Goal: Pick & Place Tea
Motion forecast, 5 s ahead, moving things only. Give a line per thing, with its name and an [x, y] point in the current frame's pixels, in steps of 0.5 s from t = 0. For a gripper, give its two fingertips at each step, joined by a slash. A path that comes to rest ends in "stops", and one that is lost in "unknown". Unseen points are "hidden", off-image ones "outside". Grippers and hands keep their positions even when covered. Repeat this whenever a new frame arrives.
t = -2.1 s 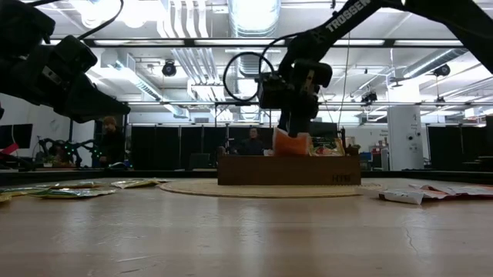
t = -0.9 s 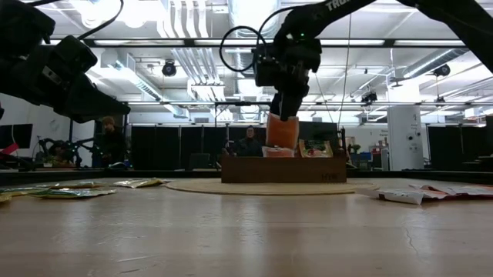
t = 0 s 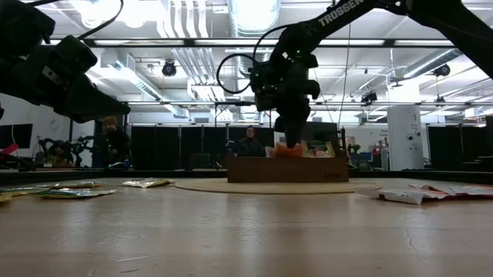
robot's right gripper: [291, 147]/[291, 147] [292, 143]/[291, 148] [292, 120]/[294, 128] [284, 115]/[289, 124] [274, 94]/[281, 85] [325, 87]/[339, 85] [302, 78]/[310, 85] [302, 110]/[307, 110] [282, 137]/[287, 126] [290, 150]/[292, 139] [304, 139]/[308, 126]

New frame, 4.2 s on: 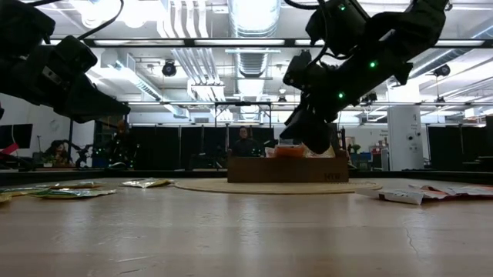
robot's right gripper: [281, 137]/[285, 127] [298, 154]/[300, 142] [307, 128]/[313, 116] [295, 138]/[300, 128] [286, 143]/[292, 136] [294, 139]/[301, 131] [292, 137]/[298, 128] [289, 135]/[294, 125] [285, 132]/[294, 126] [275, 135]/[285, 135] [262, 114]/[274, 126]

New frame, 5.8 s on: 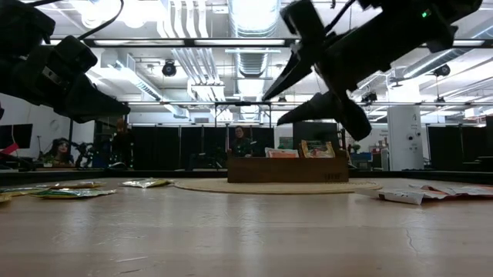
orange and white tea packet: [404, 195] [404, 195] [404, 195] [404, 195] [404, 195] [404, 195] [402, 194] [401, 194] [399, 194] [335, 152] [298, 115]
robot's right gripper: [263, 103]/[276, 122] [271, 70]/[288, 90] [288, 63]/[313, 80] [335, 96]/[367, 103] [354, 140]/[386, 141] [352, 147]/[378, 146] [377, 166]/[397, 163] [391, 209]/[407, 205] [394, 214]/[394, 214] [315, 148]/[316, 148] [292, 98]/[292, 98]

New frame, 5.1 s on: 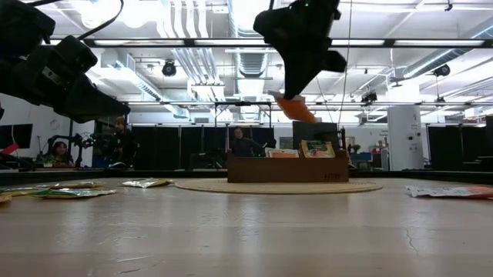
orange and white tea packet: [293, 108] [273, 109] [280, 117] [285, 134] [290, 148] [284, 148] [290, 151] [292, 152] [287, 155] stops
robot's right gripper: [290, 100]/[290, 100] [273, 95]/[273, 95] [281, 104]/[281, 104] [289, 121]/[289, 121] [291, 137]/[291, 137] [290, 142]/[290, 142] [293, 141]/[293, 141] [295, 143]/[295, 143] [292, 142]/[292, 144] [280, 140]/[282, 141] [284, 147]/[286, 146]

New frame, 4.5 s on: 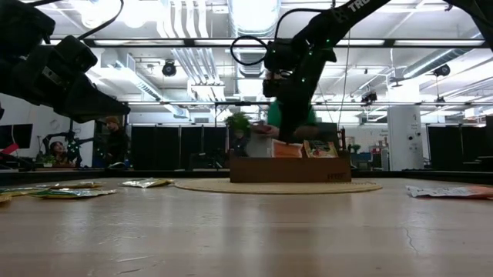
orange and white tea packet: [453, 192] [453, 192] [453, 192] [453, 192] [453, 192] [453, 192] [453, 192] [453, 192] [453, 191] [445, 190] [416, 179]
robot's right gripper: [280, 140]/[282, 141] [284, 147]/[286, 146] [280, 139]/[282, 138] [287, 139]/[289, 140] [300, 138]/[302, 139] [327, 135]/[328, 135] [353, 131]/[353, 133] [414, 157]/[411, 152] [431, 173]/[433, 175] [433, 220]/[432, 215] [411, 196]/[412, 196]

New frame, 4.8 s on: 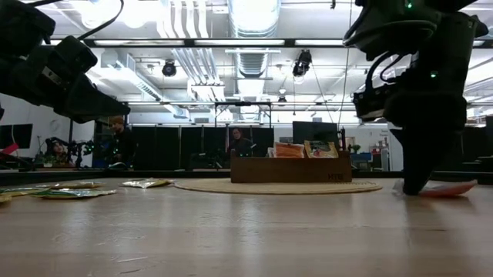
orange and white tea packet: [435, 188] [388, 165] [340, 142] [313, 129] [307, 136] [298, 143] [293, 146] [288, 149] [287, 154] stops
robot's right gripper: [416, 205]/[418, 203] [386, 186]/[386, 185] [303, 132]/[304, 132] [306, 120]/[306, 120] [299, 132]/[299, 132] [294, 129]/[295, 129] [289, 125]/[290, 125] [275, 135]/[276, 135] [287, 144]/[287, 144] stops

